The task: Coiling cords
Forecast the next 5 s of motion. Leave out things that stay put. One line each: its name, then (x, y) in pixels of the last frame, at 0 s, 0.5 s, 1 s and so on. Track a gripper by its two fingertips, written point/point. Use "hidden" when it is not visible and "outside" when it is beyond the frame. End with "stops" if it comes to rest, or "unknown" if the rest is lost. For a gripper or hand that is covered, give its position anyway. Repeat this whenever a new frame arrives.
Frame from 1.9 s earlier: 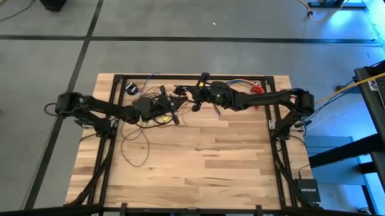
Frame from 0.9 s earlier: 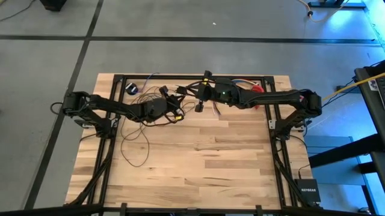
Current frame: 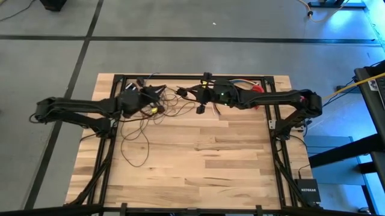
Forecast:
black power adapter: (182, 92) (182, 92) (182, 92) (181, 94) (179, 98) (180, 102) stops
robot's left gripper: (166, 85)/(166, 86) (168, 89)/(169, 90) (170, 91)/(170, 91) (168, 93)/(169, 94) (170, 94)/(172, 100) (177, 98)/(178, 101) (177, 99)/(177, 99) (177, 99)/(177, 99) (177, 99)/(177, 99) (177, 100)/(177, 100) (174, 101)/(174, 101)
robot's right gripper: (187, 90)/(187, 90) (184, 85)/(184, 85) (184, 86)/(184, 86) (184, 86)/(184, 86) (181, 92)/(181, 92) (179, 98)/(179, 98) (179, 98)/(179, 97) (180, 99)/(180, 97) (179, 100)/(179, 99) (187, 99)/(187, 94) (190, 104)/(189, 98)

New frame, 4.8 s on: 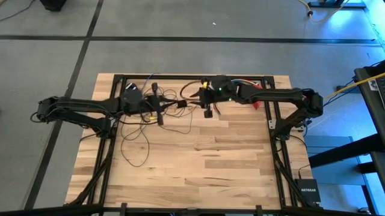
black power adapter: (182, 104) (179, 101) (181, 103) (182, 103) (182, 103) (182, 97) (182, 90) (182, 92) (181, 94) stops
robot's left gripper: (177, 102)/(177, 102) (173, 100)/(173, 100) (177, 102)/(177, 102) (177, 102)/(177, 102) (177, 102)/(177, 103) (168, 94)/(169, 99) (182, 110)/(182, 114) (187, 113)/(187, 117) (186, 109)/(186, 110) (177, 101)/(177, 101) (164, 93)/(164, 94)
robot's right gripper: (191, 102)/(190, 97) (188, 106)/(187, 101) (184, 104)/(183, 99) (182, 104)/(181, 99) (181, 102)/(181, 102) (182, 95)/(182, 95) (183, 90)/(183, 89) (183, 90)/(183, 90) (182, 91)/(182, 91) (182, 94)/(182, 94) (185, 92)/(185, 92)

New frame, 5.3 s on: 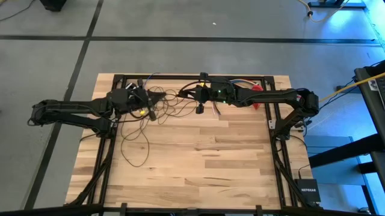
robot's left gripper: (166, 94)/(166, 94) (178, 95)/(178, 95) (185, 95)/(185, 96) (185, 96)/(186, 99) (191, 104)/(192, 111) (187, 103)/(189, 109) (187, 114)/(188, 120) (176, 96)/(179, 101) (183, 100)/(185, 105) (178, 101)/(180, 105) (179, 103)/(179, 104)

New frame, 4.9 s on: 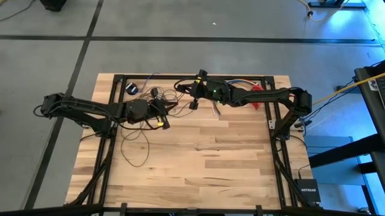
black power adapter: (181, 88) (179, 89) (180, 93) (182, 96) (182, 94) stops
robot's left gripper: (178, 103)/(178, 103) (188, 106)/(188, 106) (186, 101)/(186, 101) (172, 100)/(172, 100) (160, 90)/(160, 90) (167, 94)/(167, 95) (174, 106)/(175, 110) (182, 103)/(185, 108) (184, 103)/(186, 107) (174, 93)/(174, 93) (154, 81)/(154, 82)
robot's right gripper: (183, 85)/(183, 85) (180, 87)/(180, 87) (177, 93)/(177, 92) (181, 94)/(181, 94) (183, 92)/(183, 92) stops

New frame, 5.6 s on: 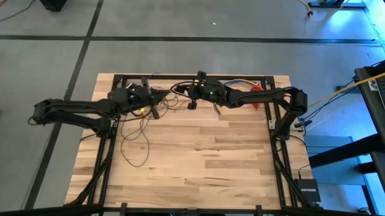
robot's left gripper: (170, 92)/(170, 92) (189, 97)/(189, 97) (188, 98)/(188, 98) (186, 98)/(186, 98) (176, 107)/(176, 107) (176, 107)/(176, 107) (175, 103)/(177, 110) (170, 95)/(172, 103) (178, 99)/(180, 107) (182, 101)/(183, 109) (183, 108)/(183, 108)

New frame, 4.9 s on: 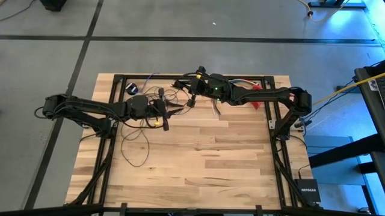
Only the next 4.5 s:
black power adapter: (178, 85) (178, 86) (177, 87) (177, 89) (179, 91) (181, 91) (182, 92) (183, 91) (178, 87) (176, 83)
robot's left gripper: (183, 107)/(183, 109) (184, 103)/(184, 103) (179, 94)/(179, 94) (186, 101)/(186, 101) (180, 96)/(181, 96) (174, 96)/(174, 97) (171, 94)/(171, 94) (158, 81)/(158, 82) (162, 85)/(162, 85) (171, 89)/(171, 89)
robot's right gripper: (179, 82)/(180, 82) (178, 83)/(178, 83) (177, 86)/(177, 85) (176, 88)/(176, 87) (176, 92)/(176, 91) (180, 89)/(180, 89) (182, 92)/(182, 91) (184, 89)/(184, 88) (181, 82)/(182, 82) (181, 78)/(181, 78)

